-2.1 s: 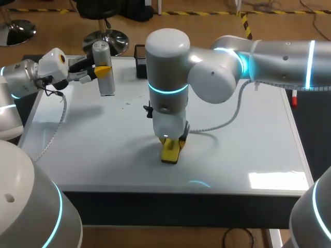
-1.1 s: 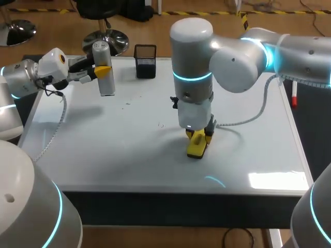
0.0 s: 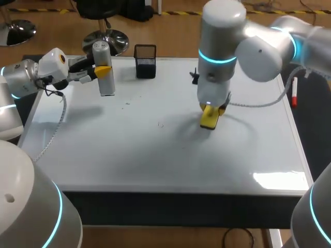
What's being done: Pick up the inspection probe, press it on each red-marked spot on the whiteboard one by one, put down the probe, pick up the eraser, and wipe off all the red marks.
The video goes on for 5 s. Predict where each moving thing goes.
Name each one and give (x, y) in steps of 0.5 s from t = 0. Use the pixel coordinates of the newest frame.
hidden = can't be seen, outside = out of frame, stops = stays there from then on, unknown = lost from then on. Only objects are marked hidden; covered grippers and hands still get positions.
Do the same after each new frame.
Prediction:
yellow whiteboard eraser: (211, 115) (222, 93) (220, 74) (209, 60) (198, 56) (193, 60) (190, 67) stops
robot's right gripper: (213, 111) (226, 89) (225, 70) (210, 58) (198, 54) (195, 55) (194, 53) (196, 54) (196, 53) (204, 46) (222, 46)

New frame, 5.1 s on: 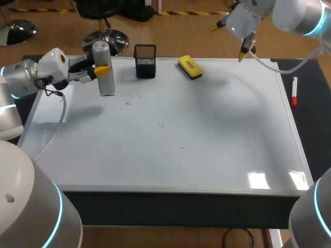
silver inspection probe: (104, 68) (104, 68) (104, 68) (104, 68) (106, 66) (117, 52) (127, 37) (135, 31) (141, 32) (145, 34) (146, 38)
robot's left gripper: (106, 60) (106, 60) (106, 60) (106, 60) (106, 60) (114, 46) (130, 27) (140, 20) (145, 20) (148, 26) (148, 29)
robot's right gripper: (226, 46) (235, 41) (234, 30) stops

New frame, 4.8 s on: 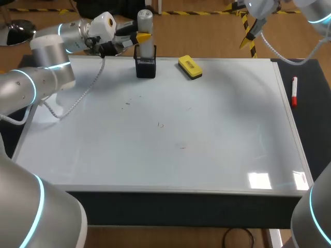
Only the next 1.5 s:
silver inspection probe: (146, 37) (146, 40) (145, 45) (146, 49)
robot's left gripper: (148, 28) (148, 31) (147, 35) (149, 39)

